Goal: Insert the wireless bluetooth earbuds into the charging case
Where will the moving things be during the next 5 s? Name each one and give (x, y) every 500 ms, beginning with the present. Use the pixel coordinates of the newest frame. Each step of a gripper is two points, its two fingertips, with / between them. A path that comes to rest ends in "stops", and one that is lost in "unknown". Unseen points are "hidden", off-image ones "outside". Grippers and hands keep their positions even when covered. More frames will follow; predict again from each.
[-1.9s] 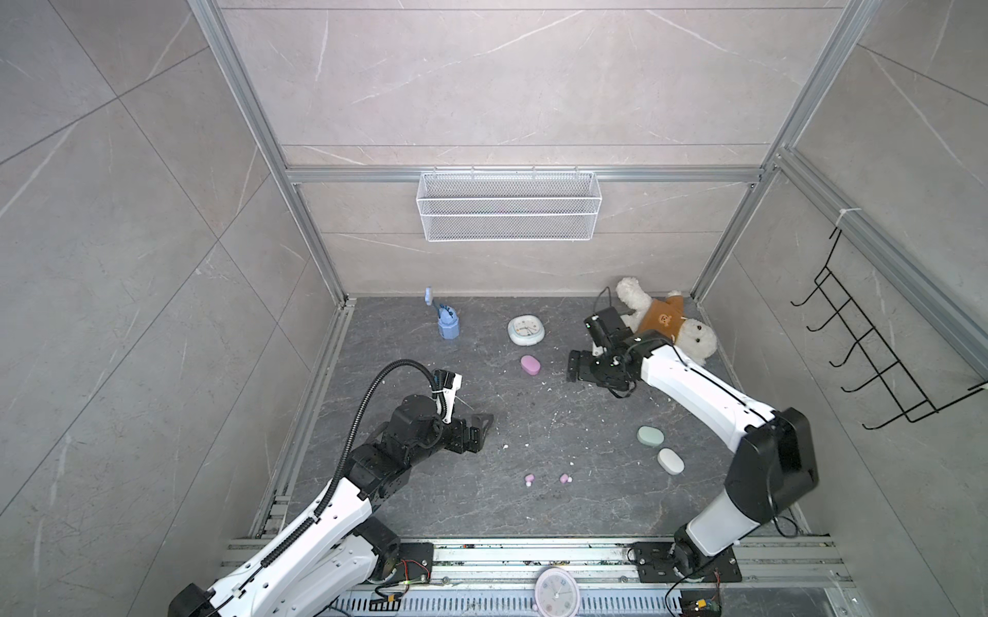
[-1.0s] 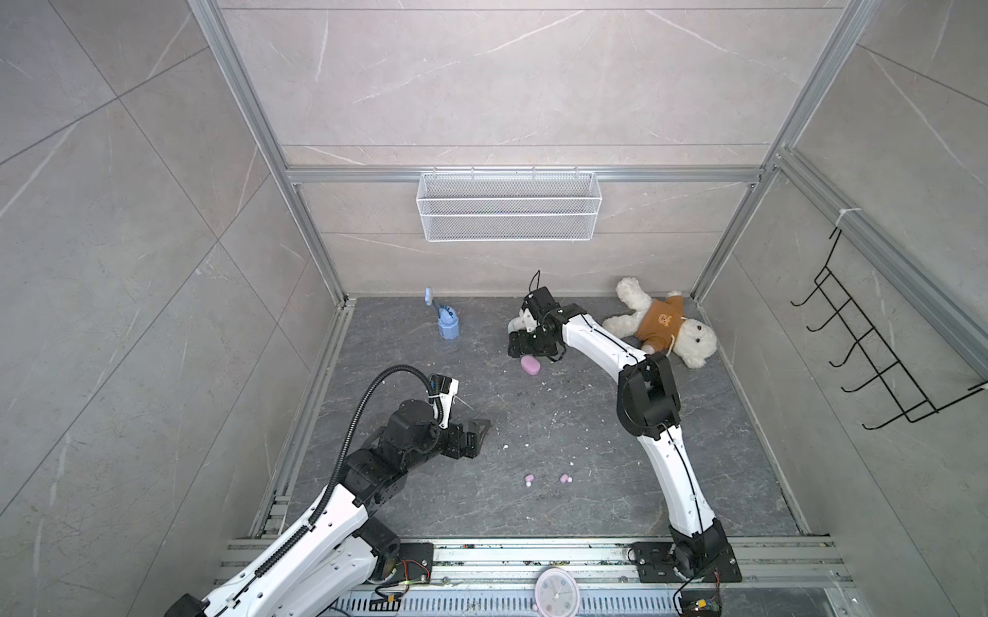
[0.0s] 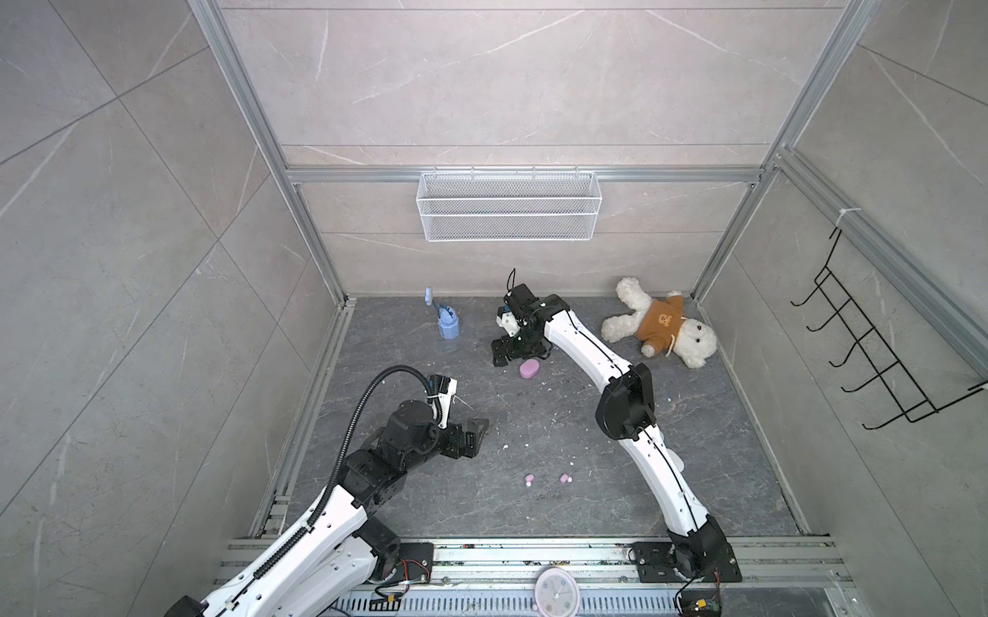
pink charging case: (529, 369) (529, 369) (529, 369) (529, 369) (530, 368) (533, 365) (542, 376) (551, 407) (552, 420) (551, 426) (550, 428)
left gripper: (479, 447)/(488, 420) (479, 447)/(488, 420) (479, 447)/(488, 420) (479, 447)/(488, 420) (479, 448)/(489, 421) (481, 449)/(490, 423) (486, 446)/(497, 423) (517, 453)/(511, 437) (539, 451)/(530, 435) (554, 447)/(545, 430) (555, 447)/(546, 430)
right gripper: (497, 366)/(494, 349) (514, 369)/(508, 353) (519, 375)/(533, 362) (521, 375)/(535, 364) (523, 373)/(536, 364) (525, 369)/(538, 361) (533, 378)/(546, 370) (542, 405)/(554, 397) (549, 418)/(555, 408) (554, 426)/(554, 414) (554, 429)/(554, 417)

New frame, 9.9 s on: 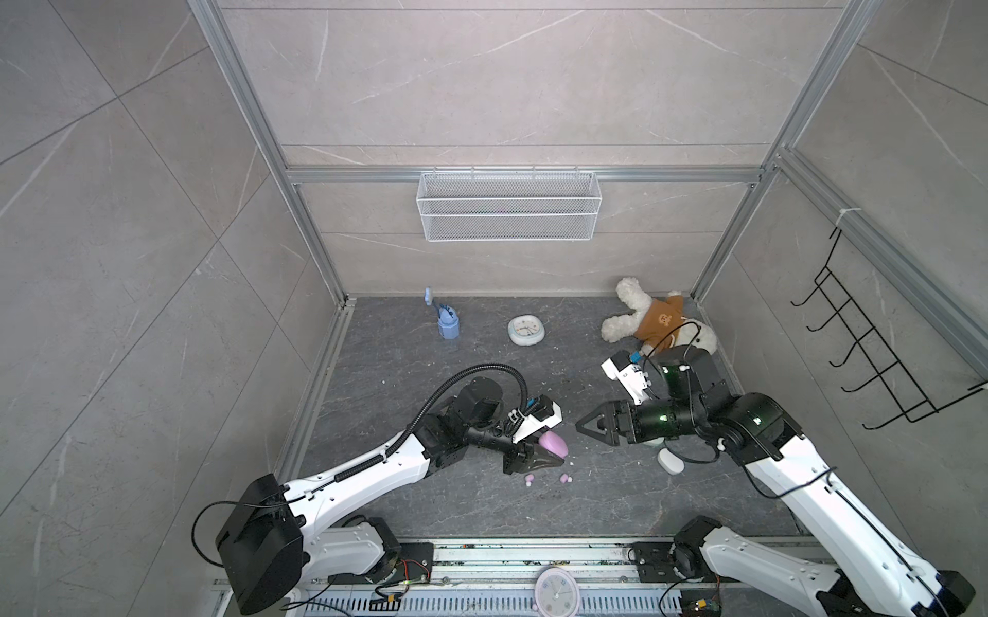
right gripper: (577, 429)/(577, 423) (568, 438)/(568, 432) (560, 447)/(558, 440) (561, 445)/(559, 438) (569, 437)/(567, 430) (558, 448)/(556, 441) (551, 450)/(549, 444) (557, 440)/(555, 434) (564, 430)/(563, 424) (560, 429)/(559, 423) (567, 434)/(567, 428)

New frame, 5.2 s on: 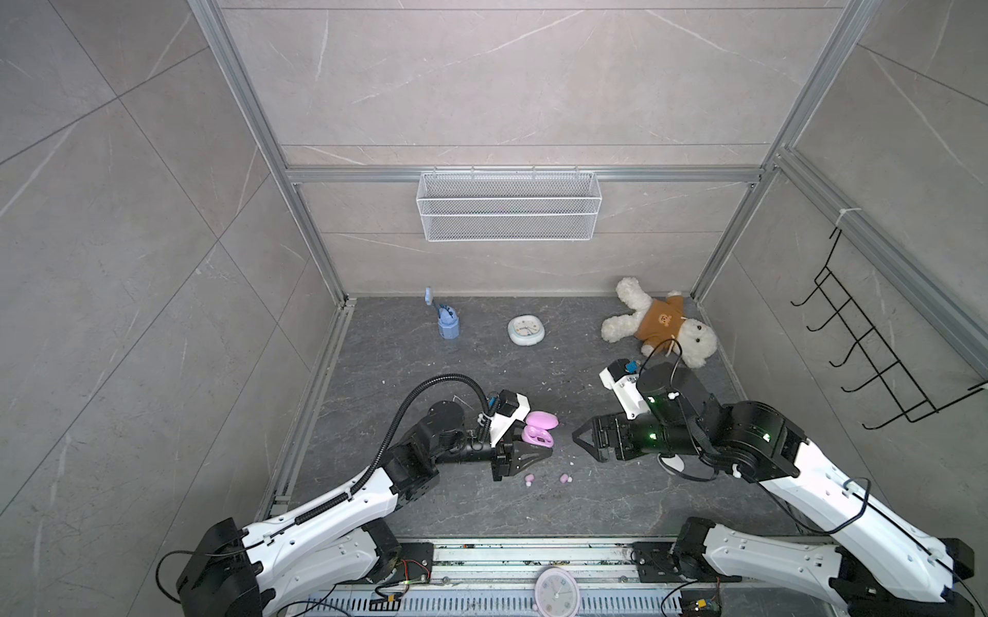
pink charging case: (539, 429) (526, 433) (524, 435) (522, 437) (522, 437) (523, 438) (522, 438) (522, 439) (517, 440) (509, 442) (502, 446)
pink earbud: (565, 478) (565, 478) (565, 478) (565, 478) (565, 478) (564, 484) (562, 492) (558, 497) (556, 499) (556, 500) hidden
left gripper: (553, 452)/(545, 437) (539, 458)/(533, 441) (536, 460)/(530, 443) (534, 461)/(528, 444) (534, 462)/(528, 445) (534, 463)/(529, 446) (532, 464)/(529, 446) (530, 465)/(527, 447) (527, 466)/(523, 448) (522, 467)/(517, 450) (517, 470)/(511, 454)
right gripper: (573, 438)/(573, 432) (560, 475)/(559, 466) (549, 473)/(549, 464) (541, 472)/(541, 463) (543, 474)/(543, 465) (539, 481)/(539, 471) (534, 488)/(535, 479) (532, 491)/(533, 481) (540, 493)/(540, 484) (547, 496)/(552, 491) (547, 499)/(558, 498)

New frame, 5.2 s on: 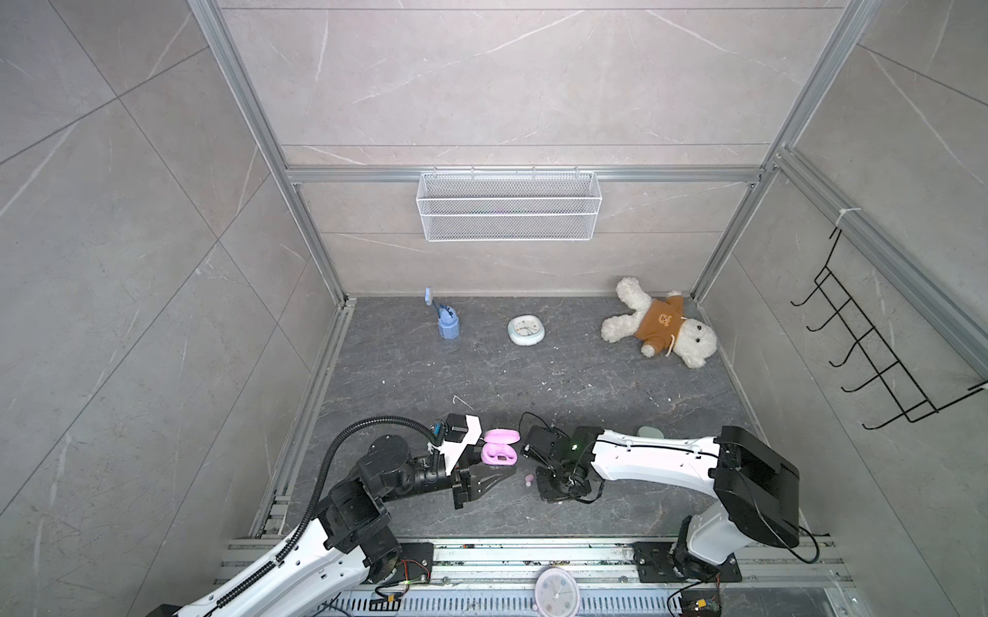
pink charging case: (500, 447) (500, 447) (503, 445) (520, 432) (546, 402) (559, 391) stops
left gripper: (516, 470)/(509, 455) (516, 470)/(509, 455) (517, 470)/(512, 453) (535, 455)/(528, 439) (560, 425)/(552, 409) (572, 415)/(565, 398) stops
right gripper: (548, 500)/(559, 500) (548, 503)/(557, 502) (550, 502)/(557, 501) (568, 478)/(567, 471) (578, 435)/(578, 430) (575, 410)/(574, 404) (566, 402)/(565, 396) (561, 400)/(561, 393) (559, 400)/(559, 393) (554, 400)/(554, 395) (549, 401)/(549, 395)

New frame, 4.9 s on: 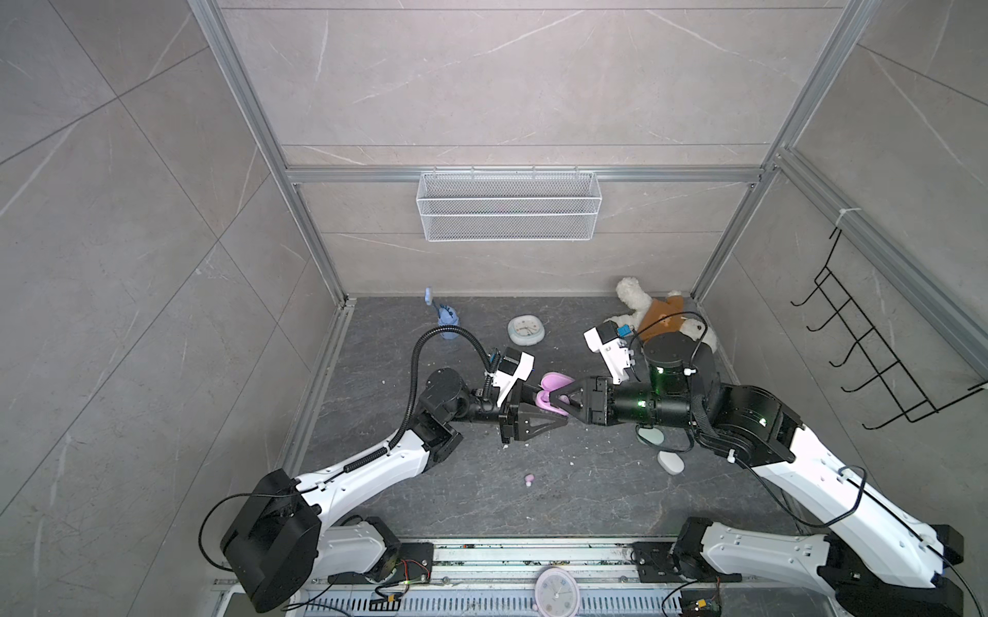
pink charging case: (554, 392) (553, 392) (553, 390) (539, 399) (526, 408) (513, 416) (498, 429) (489, 437) stops
pink earbud: (554, 403) (553, 401) (553, 401) (542, 409) (531, 418) (520, 426) (506, 438) (496, 447) stops
left gripper: (568, 421)/(559, 403) (567, 420)/(557, 401) (567, 418)/(557, 400) (554, 426)/(545, 409) (541, 434)/(534, 418) (528, 443)/(522, 427) (513, 455)/(507, 439) (504, 464)/(498, 447) stops
right gripper: (550, 401)/(550, 395) (548, 401)/(548, 395) (548, 401)/(548, 392) (552, 413)/(552, 405) (555, 426)/(555, 419) (559, 438)/(559, 432) (540, 458)/(537, 451) (531, 475)/(523, 466) (532, 482)/(522, 470) stops

